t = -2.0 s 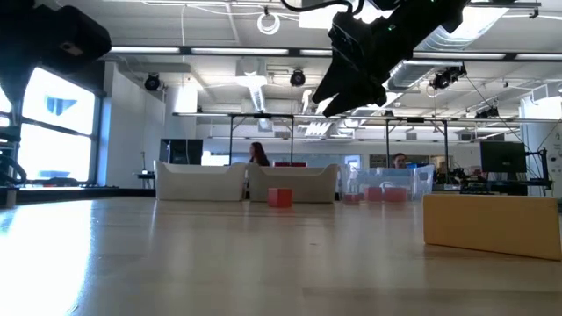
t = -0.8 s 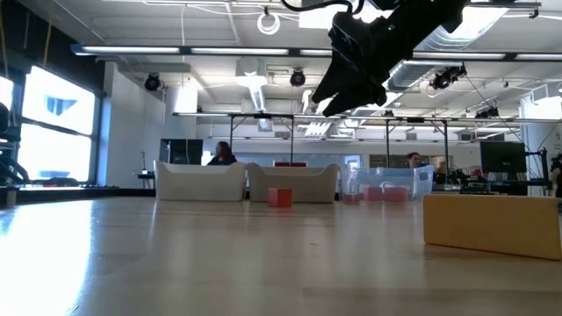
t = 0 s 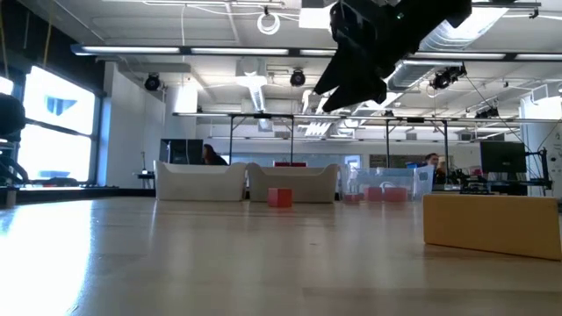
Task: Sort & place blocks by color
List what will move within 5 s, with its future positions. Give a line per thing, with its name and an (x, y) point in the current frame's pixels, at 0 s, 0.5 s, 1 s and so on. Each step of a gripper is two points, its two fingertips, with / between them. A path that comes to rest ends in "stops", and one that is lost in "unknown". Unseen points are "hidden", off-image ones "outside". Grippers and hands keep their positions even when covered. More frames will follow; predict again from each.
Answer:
natural wooden plank block: hidden (111, 201) (203, 186) (256, 163) (248, 153) (227, 147) hidden hidden hidden hidden hidden
robot's left gripper: outside (66, 209)/(35, 211) (189, 195)/(178, 197) (242, 169)/(238, 169) (244, 155)/(243, 157) (215, 146)/(215, 148) (186, 160)/(188, 162) (187, 158)/(192, 162) (192, 158)/(197, 162) (202, 152)/(205, 155) (205, 151)/(207, 154)
robot's right gripper: (316, 94)/(324, 110) (329, 81)/(329, 100) (336, 81)/(330, 96) (337, 92)/(333, 103) (337, 95)/(333, 104) (330, 102)/(330, 109) (317, 103)/(322, 109) (302, 90)/(309, 99) (313, 67)/(316, 90) (332, 27)/(335, 57) (388, 58)/(390, 94)

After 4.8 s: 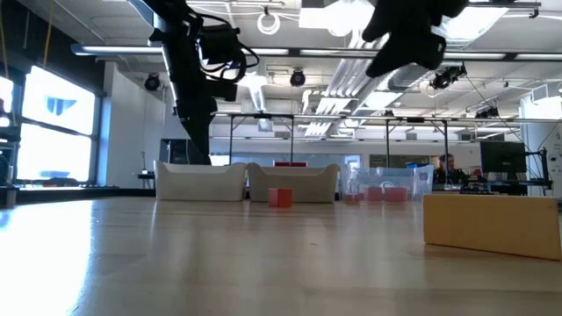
orange rectangular block: (493, 226) (493, 226) (493, 226) (492, 224) (469, 210) (381, 176) (321, 135) (313, 126) (311, 133) (312, 153) (313, 164)
robot's left gripper: (205, 151)/(206, 154) (205, 151)/(207, 154) (206, 151)/(209, 154) (206, 151)/(209, 154) (206, 151)/(209, 154) (207, 152)/(210, 154) (208, 152)/(210, 154) (209, 152)/(212, 153) (229, 146)/(234, 144) (241, 140)/(245, 137) (222, 145)/(223, 145)
robot's right gripper: (363, 41)/(367, 73) (427, 98)/(427, 133) (467, 152)/(462, 180) (487, 220)/(482, 237) (468, 236)/(471, 241) (368, 183)/(375, 187) (313, 138)/(320, 142) (300, 126)/(306, 128) (304, 125)/(310, 127) (305, 156)/(311, 157) (302, 159)/(315, 161)

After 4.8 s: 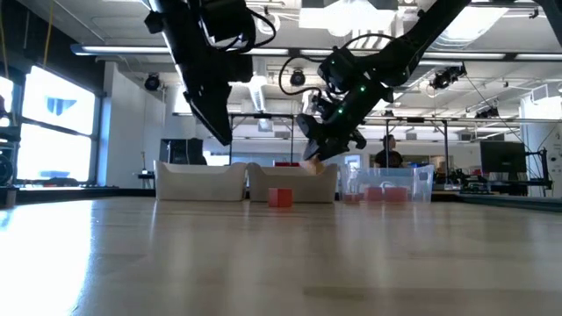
red cube: (280, 197) (280, 197) (280, 197) (280, 197) (280, 197) (281, 197) (288, 188) (311, 160) (346, 131) (361, 146) (383, 173)
robot's left gripper: (229, 144)/(231, 141) (211, 142)/(211, 145) (205, 103)/(207, 102) (203, 91)/(207, 90) (203, 91)/(207, 90) (203, 91)/(207, 90) (195, 113)/(197, 111) (204, 134)/(203, 126) (197, 146)/(196, 133) (176, 121)/(169, 104) (167, 103)/(156, 87)
robot's right gripper: (304, 159)/(315, 161) (293, 147)/(308, 153) (277, 134)/(291, 142) (273, 146)/(291, 154) (270, 171)/(289, 175) (267, 196)/(286, 198) (274, 198)/(282, 198) (296, 158)/(303, 157) (338, 134)/(345, 131) (355, 148)/(361, 147) (373, 162)/(384, 161)

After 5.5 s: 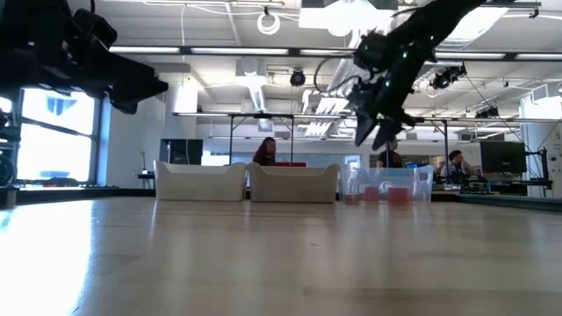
robot's right gripper: (358, 149)/(375, 153) (351, 105)/(361, 112) (378, 109)/(382, 123) (398, 122)/(399, 135) (405, 125)/(409, 134) (413, 101)/(414, 114) (416, 98)/(423, 111) (417, 109)/(425, 121) stops

